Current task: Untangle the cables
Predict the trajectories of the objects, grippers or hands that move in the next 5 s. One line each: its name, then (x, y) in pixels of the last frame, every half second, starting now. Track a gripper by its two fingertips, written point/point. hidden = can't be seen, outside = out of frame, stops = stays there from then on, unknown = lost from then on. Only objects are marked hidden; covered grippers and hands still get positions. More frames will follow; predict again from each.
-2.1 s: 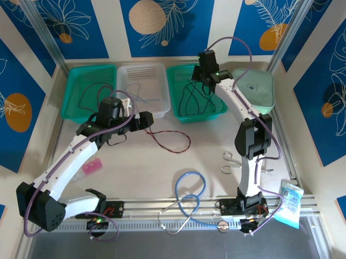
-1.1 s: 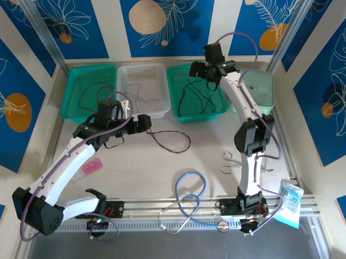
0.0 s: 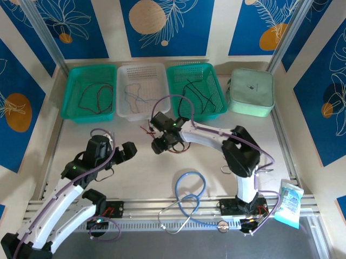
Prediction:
red cable: (167, 140) (167, 140) (173, 149) (178, 156) (178, 156) (178, 156) (177, 155) (172, 149) (167, 146) (165, 149) (155, 152)
black cable: (169, 138) (169, 138) (175, 147) (180, 154) (180, 154) (180, 154) (179, 153) (173, 147) (168, 143) (166, 146) (157, 145)
robot's left gripper: (118, 155)/(134, 148) (117, 158)/(132, 150) (117, 158)/(133, 150) (117, 158)/(133, 150) (117, 158)/(132, 150) (117, 158)/(133, 150) (117, 159)/(133, 151) (117, 159)/(133, 151) (127, 153)/(140, 146) (133, 142)/(142, 136) (138, 134)/(138, 133)
robot's right gripper: (158, 149)/(166, 144) (157, 149)/(163, 144) (164, 148)/(164, 148) (172, 155)/(175, 152) (168, 153)/(172, 150) (165, 156)/(169, 153) (166, 154)/(167, 153) (164, 150)/(164, 150) (157, 142)/(157, 142) (155, 145)/(155, 145) (154, 142)/(154, 142)

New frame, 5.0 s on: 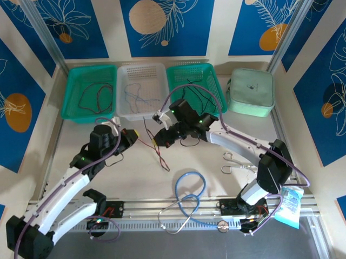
red cable: (155, 152) (158, 144) (168, 125) (164, 115) (163, 124) (162, 138) (161, 149) (163, 159) (163, 166) stops
black cable: (157, 145) (168, 133) (196, 114) (203, 102) (189, 117) (170, 138) (155, 155) (154, 165) (153, 171) stops
robot's left gripper: (138, 133)/(138, 133) (127, 133)/(127, 133) (130, 120)/(130, 120) (129, 106)/(129, 106) (128, 117)/(128, 117) (130, 119)/(130, 119) (147, 121)/(148, 121) (152, 135)/(152, 135) (151, 142)/(152, 143) (150, 147)/(150, 147) (150, 148)/(150, 148)
robot's right gripper: (154, 142)/(154, 142) (168, 126)/(168, 126) (200, 106)/(200, 106) (217, 92)/(217, 92) (227, 88)/(227, 88) (203, 101)/(207, 101) (177, 124)/(183, 125) (154, 149)/(161, 151) (138, 164)/(144, 165) (127, 170)/(134, 172) (126, 172)/(132, 176)

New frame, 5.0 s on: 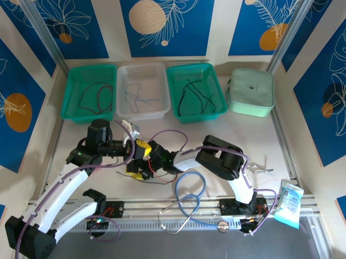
red cable: (163, 169) (163, 169) (159, 159) (151, 145) (152, 136) (152, 126) (152, 120) (152, 125) (145, 121) (137, 110) (116, 128)
black cable: (152, 173) (152, 173) (148, 163) (158, 126) (180, 120) (202, 114) (222, 111) (234, 119) (241, 122) (257, 112) (310, 118)
robot's left gripper: (150, 148)/(150, 148) (150, 148)/(150, 148) (146, 138)/(146, 138) (134, 134)/(134, 134) (116, 114)/(116, 115) (105, 108)/(105, 108) (97, 109)/(97, 109) (95, 111)/(95, 111) (86, 108)/(86, 108) (77, 97)/(77, 97) (73, 92)/(73, 92)
robot's right gripper: (126, 172)/(132, 176) (126, 177)/(127, 177) (128, 154)/(129, 155) (156, 105)/(156, 105) (198, 86)/(198, 86) (238, 87)/(238, 88) (261, 91)/(261, 92) (289, 100)/(290, 100) (311, 106)/(312, 107) (339, 99)/(340, 99) (339, 89)/(339, 90)

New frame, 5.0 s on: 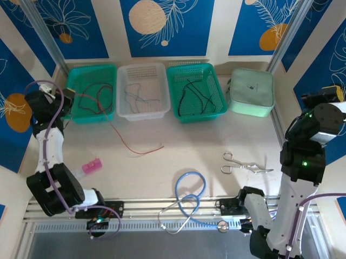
red cable: (116, 128) (103, 94) (90, 60) (92, 54) (88, 80) (90, 90) (92, 97) (95, 101) stops
black cable: (310, 118) (300, 120) (290, 122) (279, 121) (281, 122) (281, 122) (282, 122) (282, 122) (280, 121) (279, 119) (269, 105)
robot's left gripper: (73, 92)/(73, 92) (67, 50)/(67, 50) (39, 6)/(39, 5) outside (44, 36)/(44, 36) (79, 76)/(79, 76) (71, 81)/(71, 81) (90, 89)/(90, 89) (103, 103)/(105, 102) (96, 102)/(105, 94) (71, 78)/(86, 68)
robot's right gripper: (339, 89)/(339, 90) (328, 91)/(328, 91) (322, 92)/(322, 92) (324, 92)/(325, 92) (324, 91)/(324, 92) (323, 93)/(324, 93) (323, 92)/(323, 93) (323, 92)/(323, 92) (318, 92)/(318, 93) (315, 90)/(315, 90) (305, 72)/(305, 72)

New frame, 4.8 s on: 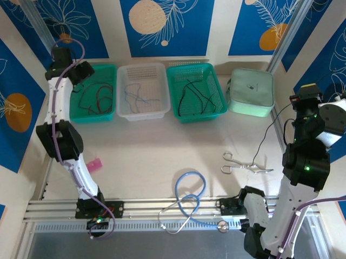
black cable: (279, 117) (252, 86) (229, 57) (213, 66) (202, 91) (197, 101) stops
robot's left gripper: (75, 83)/(89, 72) (97, 84)/(114, 77) (114, 112)/(132, 108) (109, 130)/(126, 124) (108, 140)/(124, 133) (108, 141)/(124, 134) (108, 143)/(124, 136) (107, 134)/(126, 128) (102, 120)/(123, 122) (100, 125)/(120, 127) (105, 127)/(123, 130)
robot's right gripper: (313, 86)/(313, 86) (270, 46)/(270, 46) outside (217, 11)/(217, 11) (206, 71)/(206, 71) (198, 94)/(198, 94) (192, 82)/(205, 88) (204, 65)/(223, 69) (223, 114)/(243, 115) (222, 125)/(241, 126) (220, 123)/(239, 123)

